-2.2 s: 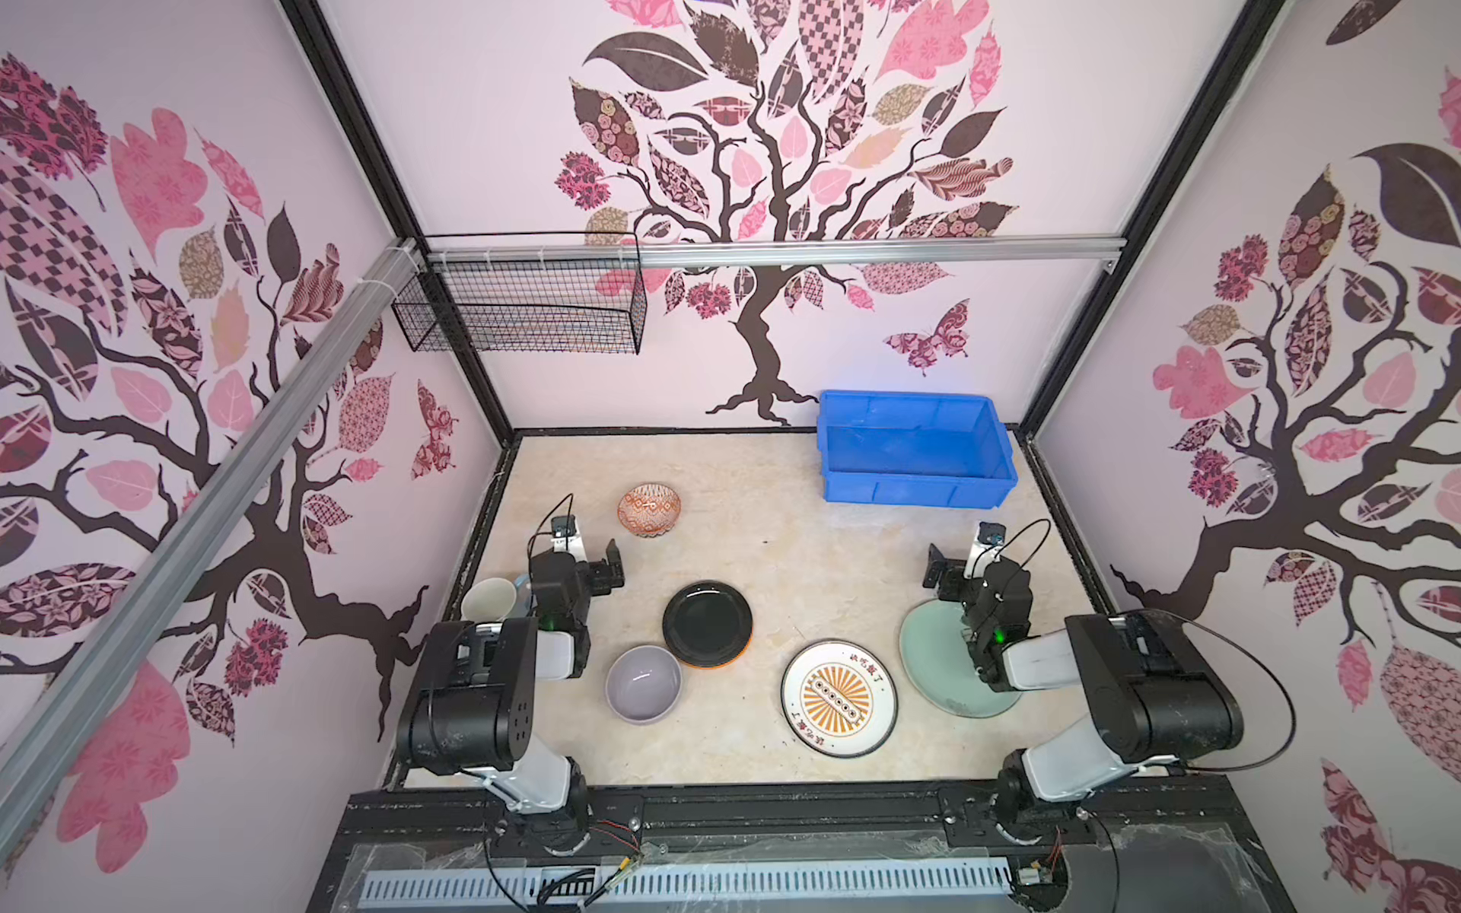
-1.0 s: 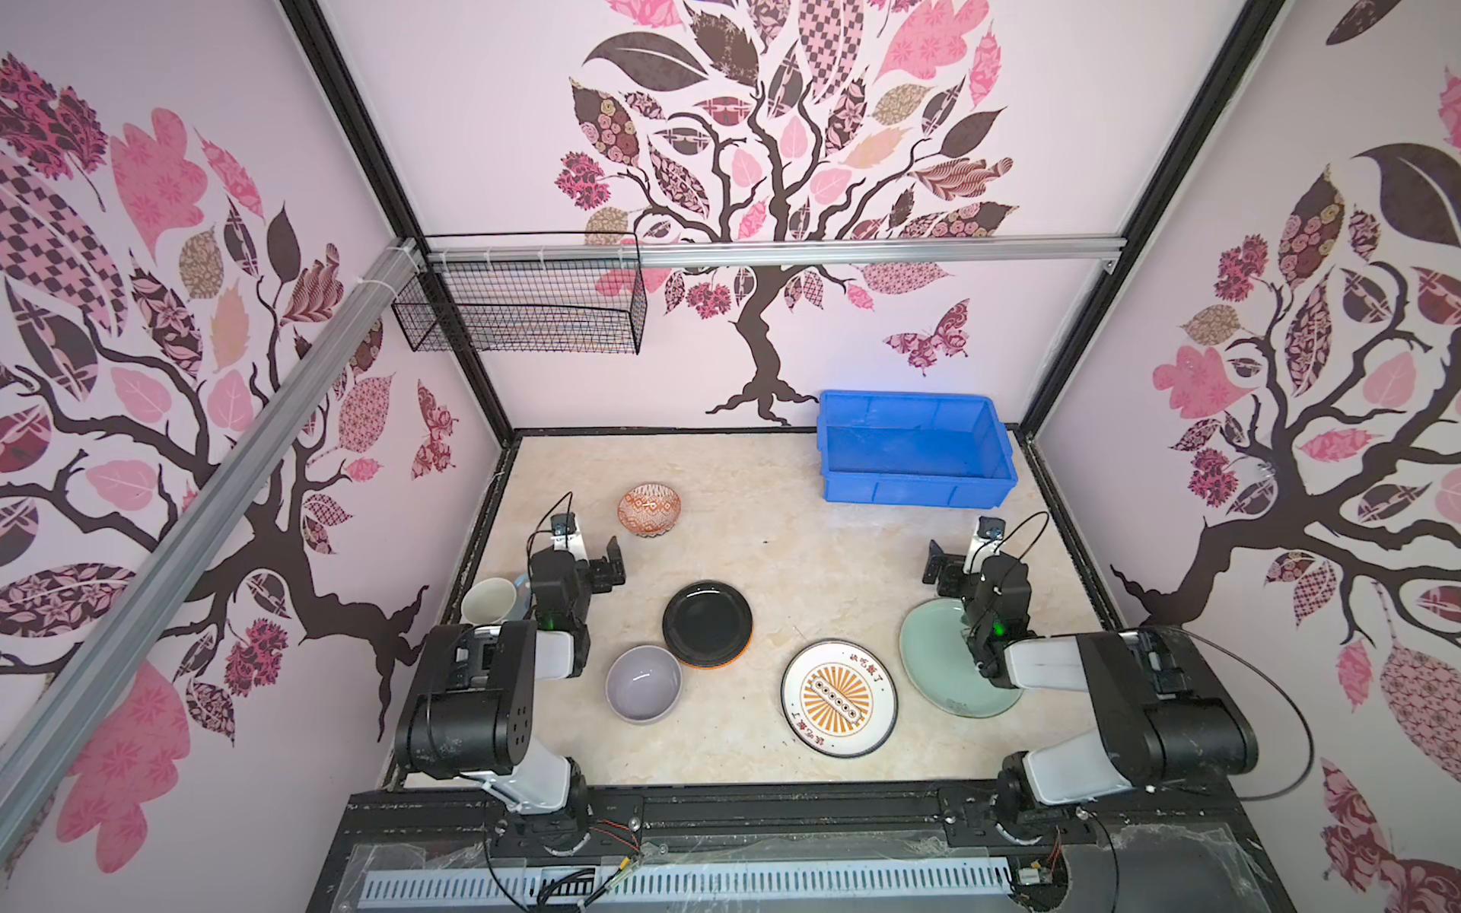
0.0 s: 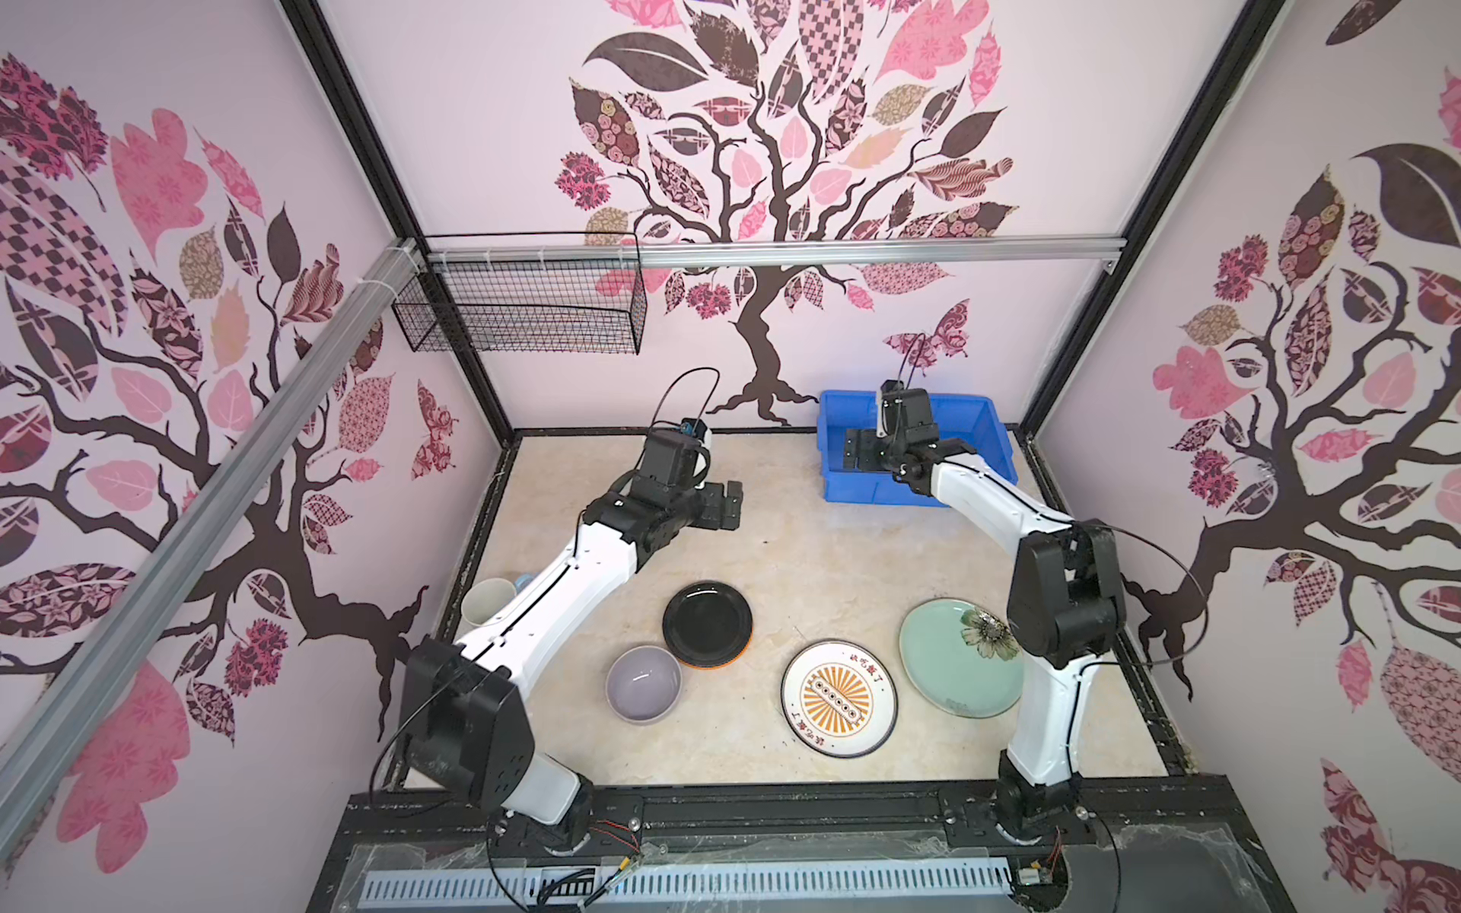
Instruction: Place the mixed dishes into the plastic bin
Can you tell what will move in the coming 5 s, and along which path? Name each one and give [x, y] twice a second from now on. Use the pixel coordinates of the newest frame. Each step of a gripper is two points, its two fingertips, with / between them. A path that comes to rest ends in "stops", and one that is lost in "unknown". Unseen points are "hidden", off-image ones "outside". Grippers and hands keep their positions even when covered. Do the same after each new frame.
blue plastic bin: [915, 447] [888, 456] [861, 465] [830, 478] [810, 490] [812, 483] [814, 479] [824, 489] [822, 500] [815, 510] [803, 516]
left gripper: [740, 486]/[737, 525] [711, 508]/[710, 548] [683, 530]/[683, 571] [672, 545]/[671, 586] [696, 537]/[694, 577] [723, 520]/[720, 559] [734, 505]/[730, 543] [748, 466]/[746, 503] [746, 469]/[744, 503] [741, 485]/[738, 517] [734, 507]/[729, 540]
right gripper: [849, 434]/[847, 468] [809, 452]/[808, 485] [768, 471]/[770, 503] [754, 472]/[756, 505] [819, 451]/[819, 483] [890, 445]/[889, 474] [890, 464]/[891, 494] [900, 490]/[900, 520] [901, 499]/[901, 528] [896, 503]/[897, 533] [883, 507]/[886, 539]

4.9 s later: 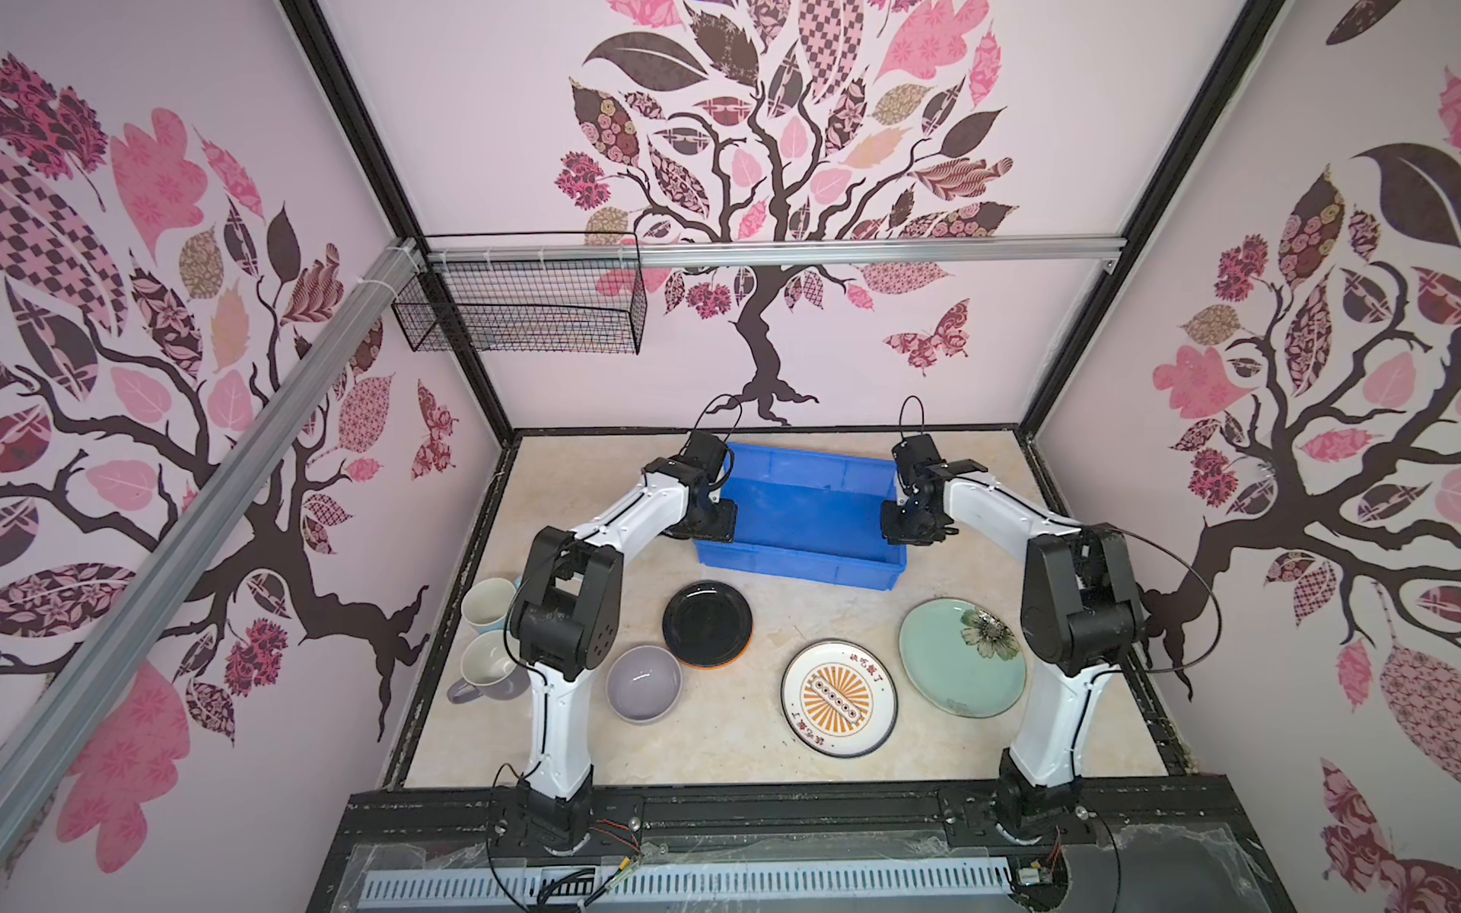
pale green flower plate: [961, 657] [961, 657] [961, 657] [961, 657] [961, 657] [961, 657] [961, 657] [957, 648] [950, 632] [943, 624] [936, 620]
left gripper: [735, 507]/[730, 539] [728, 509]/[724, 543] [730, 518]/[726, 555] [819, 577]/[804, 619] [825, 585]/[808, 628] [816, 598]/[798, 640] stops
right gripper: [883, 507]/[886, 539] [883, 507]/[886, 541] [913, 502]/[909, 541] [970, 582]/[957, 612] [976, 631]/[965, 653] [975, 656]/[967, 677] [959, 672]/[952, 690] [957, 671]/[951, 689] [958, 663]/[951, 680] [962, 656]/[954, 672] [967, 650]/[959, 666]

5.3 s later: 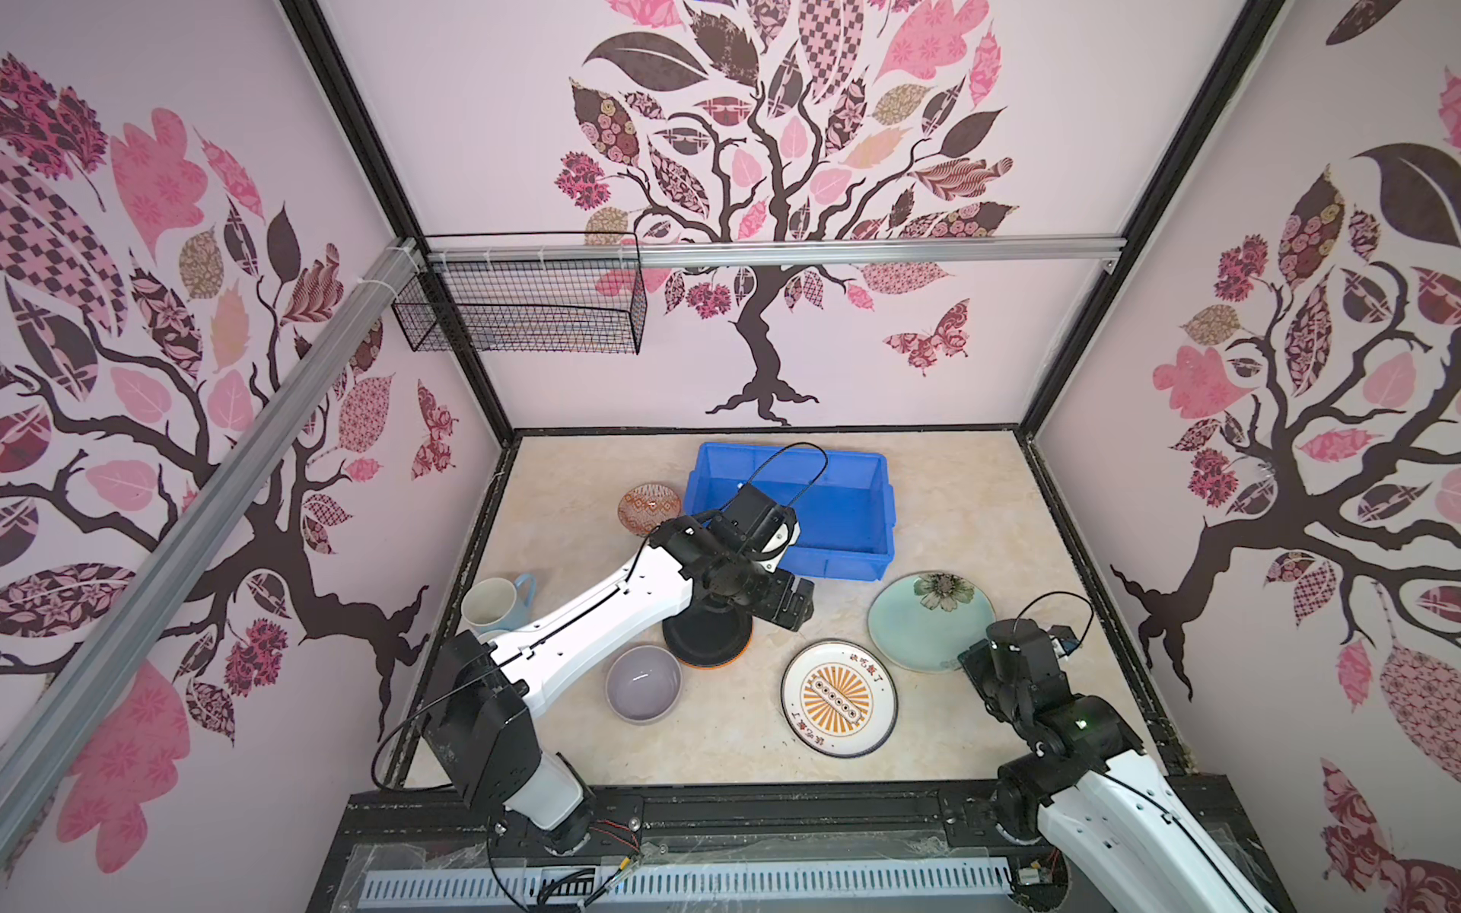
pale green flower plate: [931, 619] [943, 628] [950, 607] [943, 566] [921, 530] [878, 510] [836, 502] [817, 507] [791, 503] [760, 504] [748, 510]
left gripper: [813, 589]/[799, 628] [799, 577]/[788, 616] [794, 568]/[783, 609] [774, 538]/[766, 579] [748, 504]/[744, 543] [723, 482]/[723, 518] [715, 488]/[715, 525] [708, 498]/[710, 536] stops
right gripper: [970, 646]/[961, 662] [979, 648]/[972, 664] [989, 628]/[982, 644] [981, 583]/[975, 599] [961, 542]/[955, 558] [922, 513]/[916, 528] [881, 493]/[877, 507] [863, 495]/[858, 509] [838, 486]/[834, 499] [808, 489]/[805, 503] [794, 494]/[792, 506]

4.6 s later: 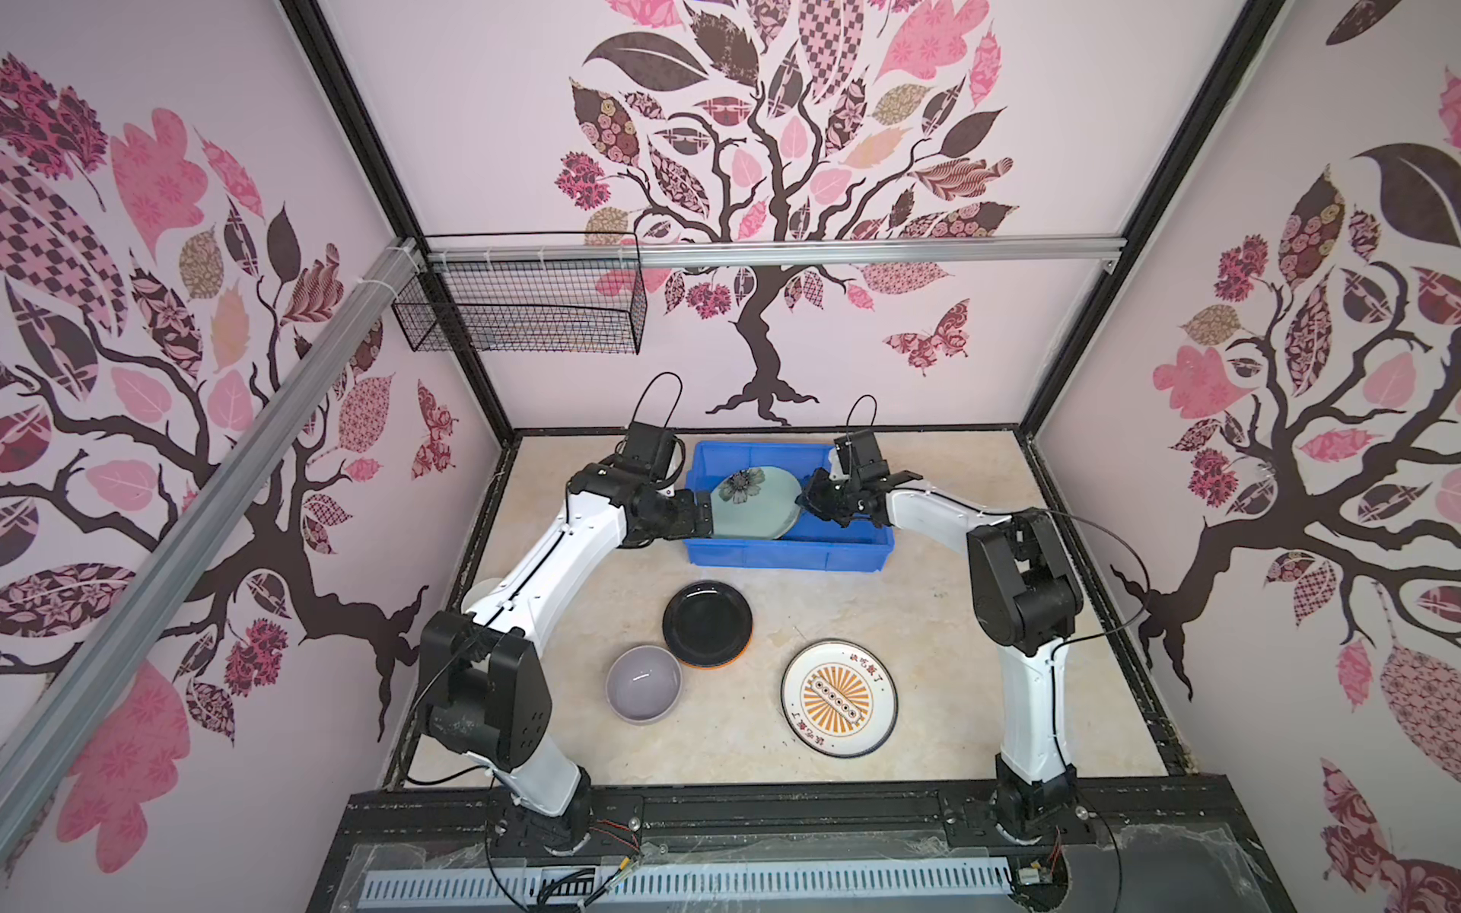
left gripper: [710, 498]/[710, 534] [703, 500]/[705, 541] [736, 565]/[730, 606] [766, 634]/[755, 672] [780, 664]/[770, 697] [789, 680]/[780, 711] [793, 675]/[784, 707] [798, 675]/[787, 707] [809, 669]/[798, 701] stops
right gripper: [801, 491]/[799, 504] [792, 495]/[790, 507] [847, 530]/[841, 549] [895, 594]/[885, 613] [906, 634]/[896, 654] [913, 659]/[902, 680] stops

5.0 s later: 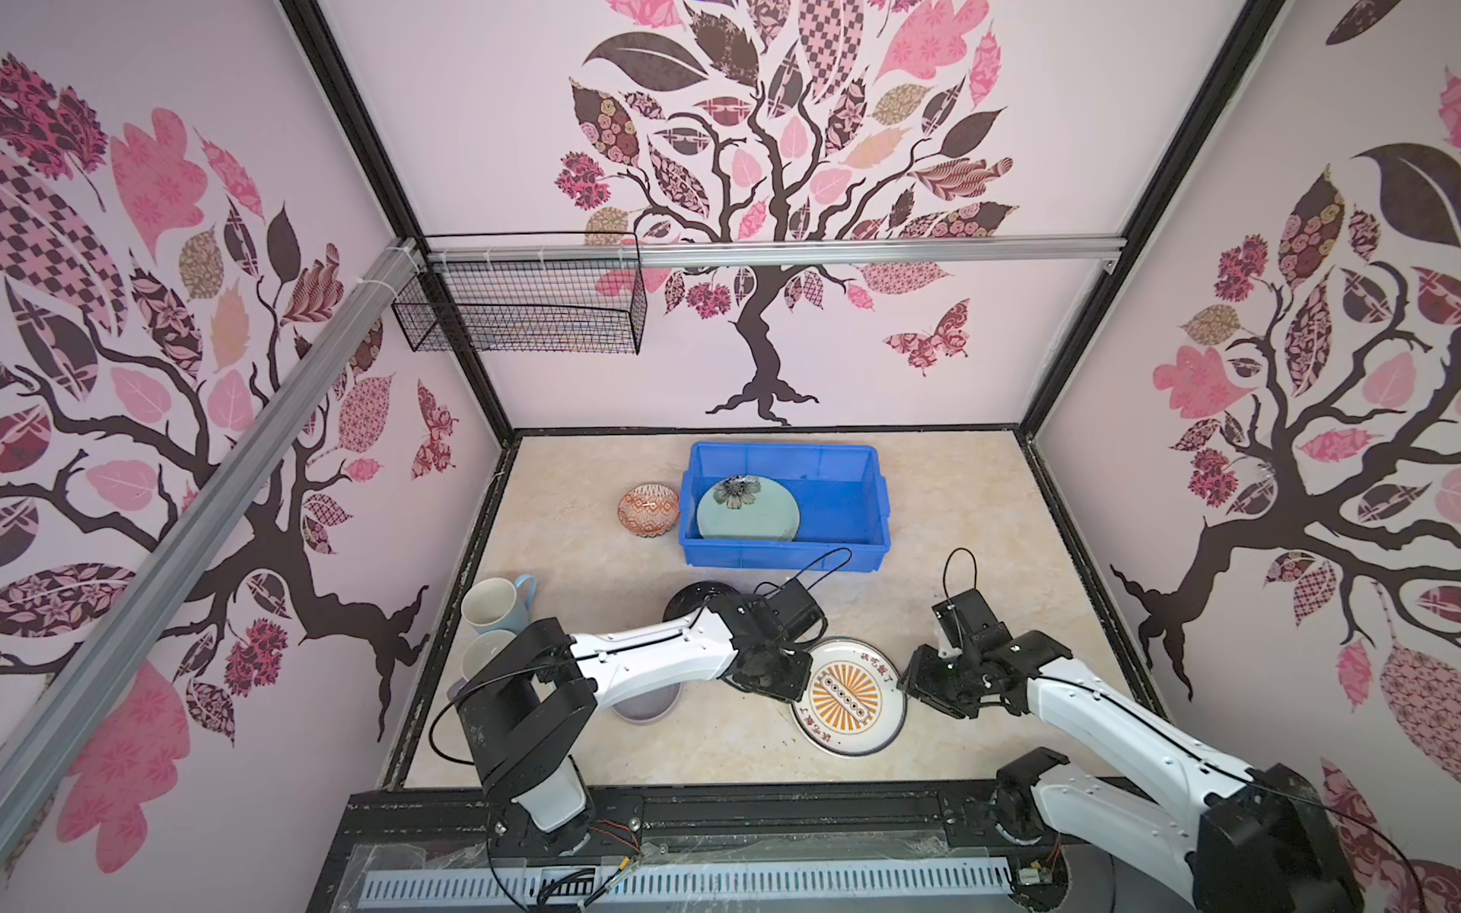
white plate with orange sunburst: [847, 696] [847, 696] [851, 698] [855, 704] [861, 708] [865, 710] [861, 704] [861, 685] [856, 649] [829, 555] [784, 479]
left gripper: [810, 669]/[799, 701] [810, 671]/[799, 703] [813, 671]/[801, 703] [818, 668]/[804, 700] [819, 667]/[805, 697] [821, 665]/[809, 694] [819, 659]/[807, 689] [811, 645]/[800, 675] [816, 592]/[808, 633] [728, 500]/[730, 541] [702, 486]/[705, 526]
right gripper: [909, 666]/[899, 685] [909, 669]/[899, 685] [909, 669]/[899, 685] [909, 670]/[902, 686] [912, 676]/[905, 690] [913, 685]/[906, 698] [911, 688]/[904, 702] [915, 667]/[908, 680] [909, 631]/[905, 642] [883, 539]/[879, 550] [832, 462]/[827, 473]

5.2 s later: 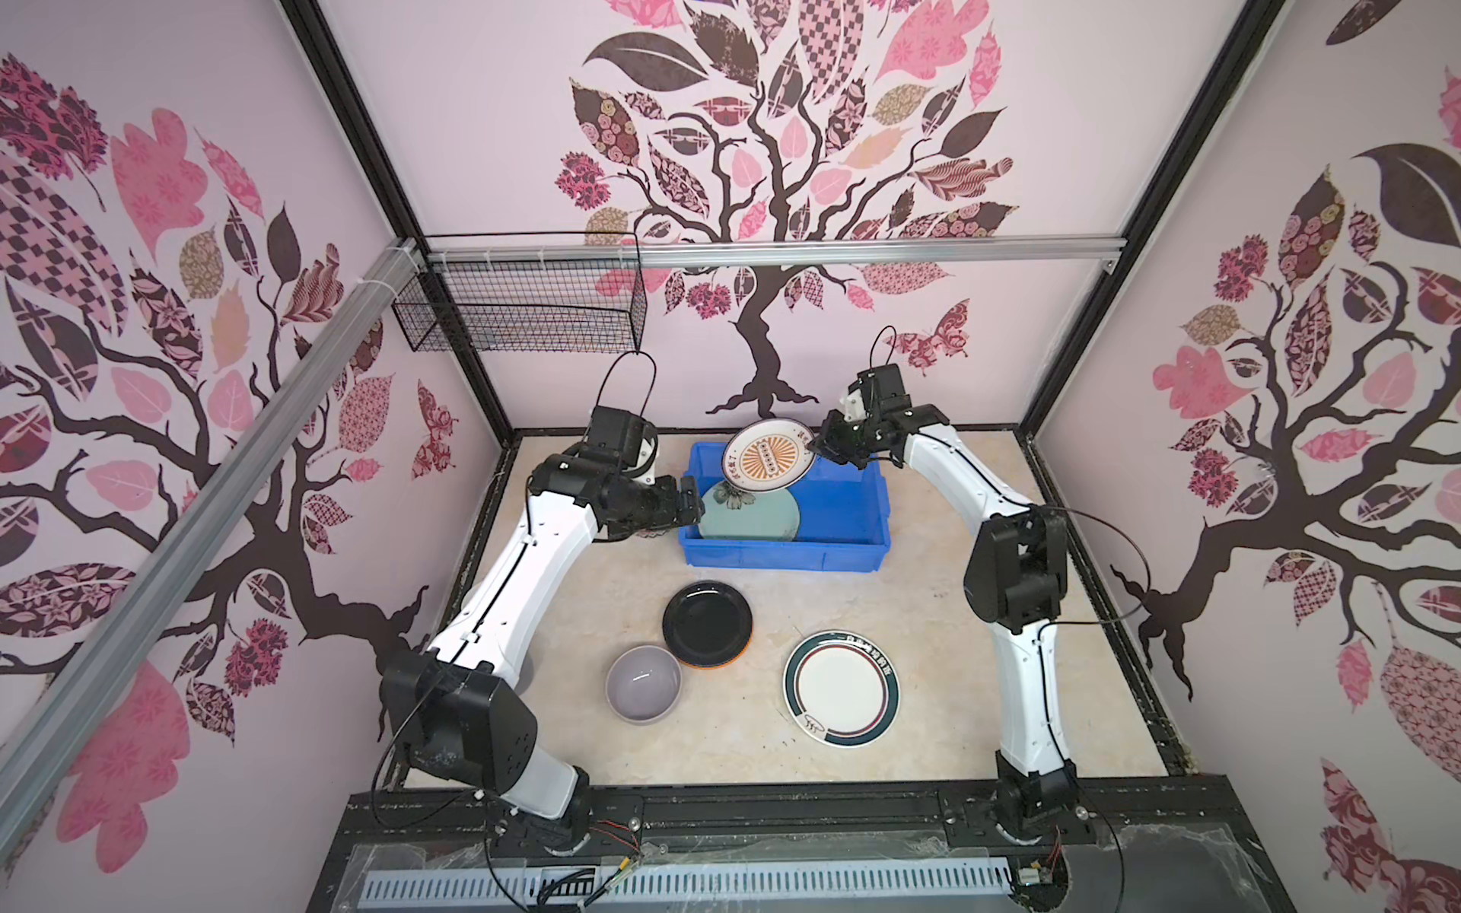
white plate with orange sunburst: [769, 454] [742, 495] [756, 507] stops
left gripper: [694, 482]/[696, 520] [685, 484]/[687, 520] [687, 486]/[689, 523] [690, 486]/[693, 524] [722, 519]/[720, 556] [762, 591]/[756, 629] [790, 664]/[781, 700] [803, 669]/[794, 701] [817, 665]/[807, 697] [821, 652]/[812, 685] [804, 600]/[794, 641]
right gripper: [815, 436]/[810, 447] [785, 475]/[783, 486] [798, 486]/[794, 498] [791, 485]/[788, 501] [829, 505]/[823, 523] [877, 570]/[868, 589] [900, 647]/[891, 667] [899, 656]/[891, 676] [893, 657]/[886, 675] [891, 658]/[884, 673] [906, 660]/[899, 673]

